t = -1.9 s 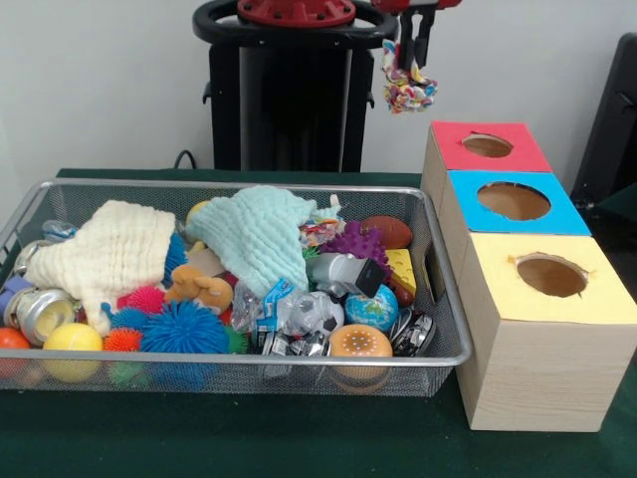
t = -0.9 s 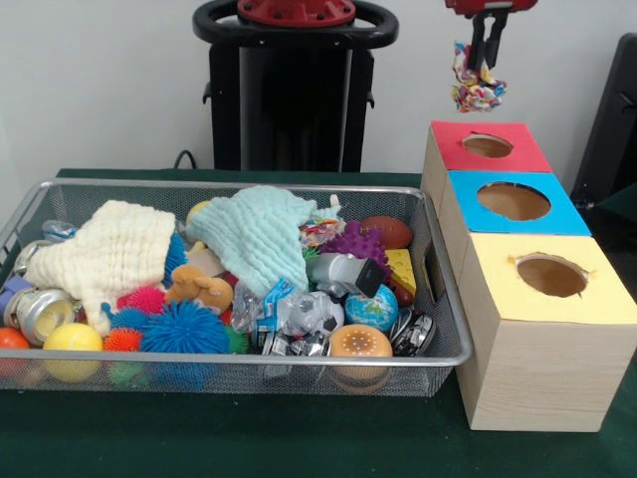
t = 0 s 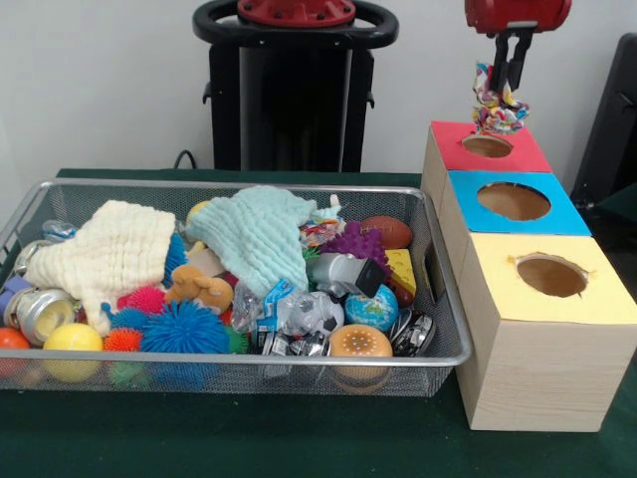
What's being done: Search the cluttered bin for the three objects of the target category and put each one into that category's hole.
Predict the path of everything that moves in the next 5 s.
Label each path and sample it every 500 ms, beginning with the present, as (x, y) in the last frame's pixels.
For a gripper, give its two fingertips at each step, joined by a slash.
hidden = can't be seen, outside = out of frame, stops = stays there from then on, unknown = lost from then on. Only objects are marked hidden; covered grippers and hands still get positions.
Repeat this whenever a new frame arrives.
crumpled colorful paper: (498, 106) (495, 115) (508, 125) (523, 127) (535, 129) (546, 143) (554, 160) (550, 174) (547, 187) (549, 192) (551, 196)
gripper: (498, 89)/(498, 89) (493, 98)/(493, 98) (508, 109)/(508, 109) (523, 109)/(523, 109) (533, 109)/(533, 109) (544, 124)/(544, 124) (554, 144)/(554, 144) (548, 156)/(548, 156) (545, 172)/(545, 172) (547, 180)/(547, 180) (549, 181)/(549, 181)

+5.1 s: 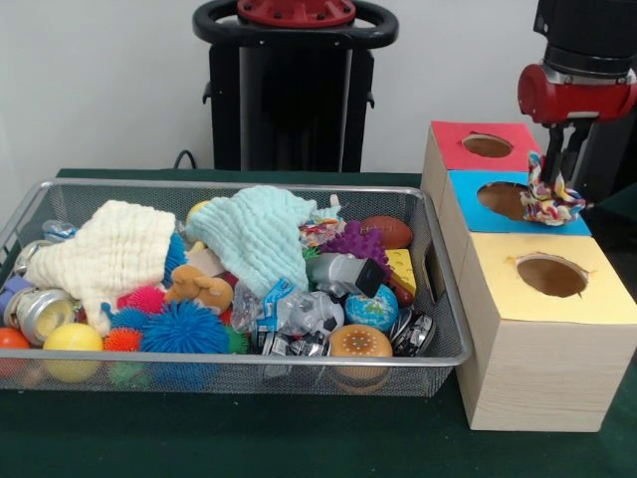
crumpled colorful paper: (551, 196) (564, 185) (583, 166) (587, 158) (584, 160) (586, 162) (591, 169) (579, 181) (566, 196) (559, 208) (558, 219)
gripper: (549, 181)/(549, 181) (562, 167)/(562, 167) (582, 146)/(582, 146) (587, 138)/(587, 138) (583, 140)/(583, 140) (586, 141)/(586, 141) (588, 146)/(588, 146) (578, 157)/(578, 157) (563, 176)/(563, 176) (556, 188)/(556, 188) (554, 198)/(554, 198)

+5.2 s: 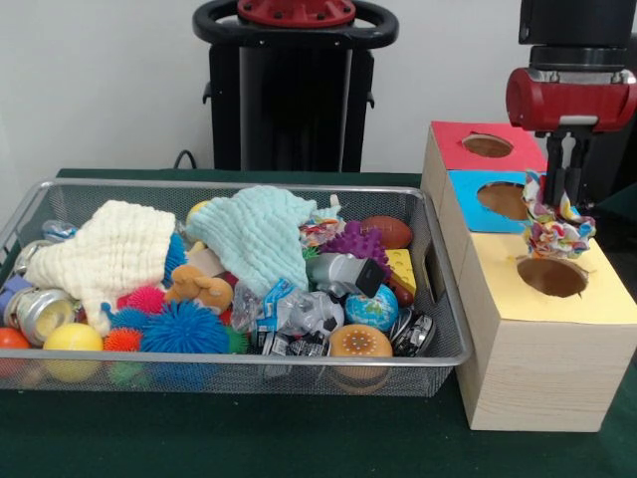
crumpled colorful paper: (557, 223) (556, 233) (549, 245) (544, 254) (539, 255) (533, 253) (532, 250) (531, 251) (531, 251) (535, 249) (542, 256)
gripper: (554, 201)/(554, 201) (553, 213)/(553, 213) (546, 225)/(546, 225) (539, 236)/(539, 236) (530, 239)/(530, 239) (545, 238)/(508, 237) (544, 235)/(507, 234) (543, 235)/(506, 234) (545, 234)/(507, 233) (550, 230)/(511, 229) (557, 220)/(517, 218)

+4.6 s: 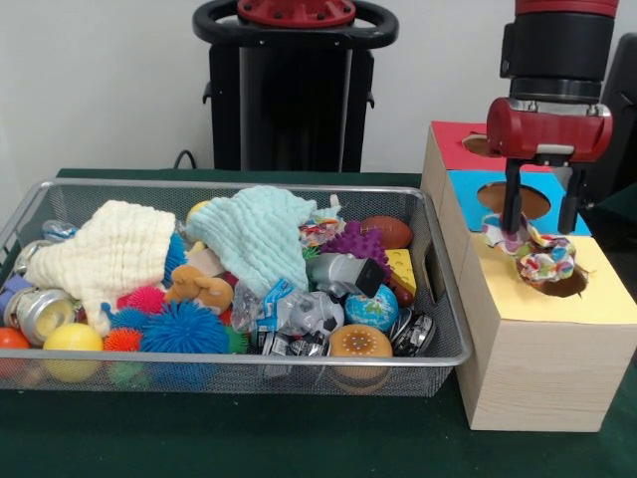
crumpled colorful paper: (535, 249) (544, 257) (551, 263) (551, 263) (551, 263) (551, 263) (551, 263) (551, 263) (552, 263) (552, 263) (555, 270)
gripper: (550, 229)/(512, 228) (559, 215)/(519, 214) (556, 207)/(514, 206) (555, 205)/(514, 203) (555, 206)/(514, 205) (552, 210)/(513, 209) (533, 219)/(495, 217) (527, 225)/(489, 222) (529, 224)/(490, 221) (533, 225)/(494, 222) (544, 239)/(506, 235)

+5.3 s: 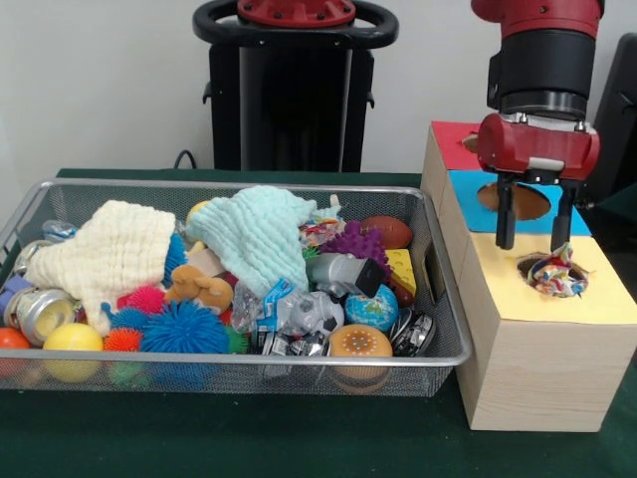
crumpled colorful paper: (556, 274) (551, 278) (543, 279) (542, 283) hidden hidden hidden hidden hidden hidden hidden
gripper: (544, 249)/(506, 245) (524, 257)/(487, 252) (511, 266)/(474, 260) (514, 277)/(478, 271) (512, 282)/(474, 277) (509, 276)/(470, 273) (513, 249)/(473, 247) (495, 190)/(456, 189) (481, 160)/(442, 160) (421, 165)/(382, 164) (362, 174)/(325, 172)

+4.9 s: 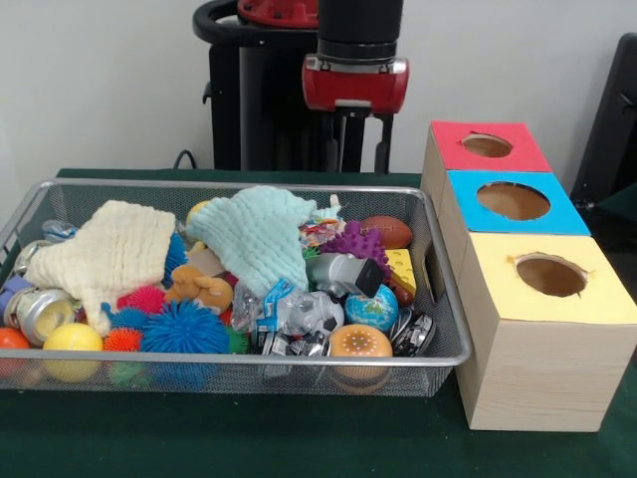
crumpled colorful paper: (320, 226) (320, 226) (320, 226) (320, 226) (320, 226) (320, 226) (320, 226) (320, 226) (318, 231) (309, 242) (307, 242)
gripper: (371, 172)/(334, 170) (366, 181)/(331, 180) (382, 197)/(349, 198) (364, 204)/(333, 204) (352, 197)/(322, 197) (349, 196)/(319, 197) (343, 203)/(311, 203) (335, 204)/(304, 204) (335, 209)/(303, 210) (345, 215)/(312, 215) (337, 214)/(304, 214)

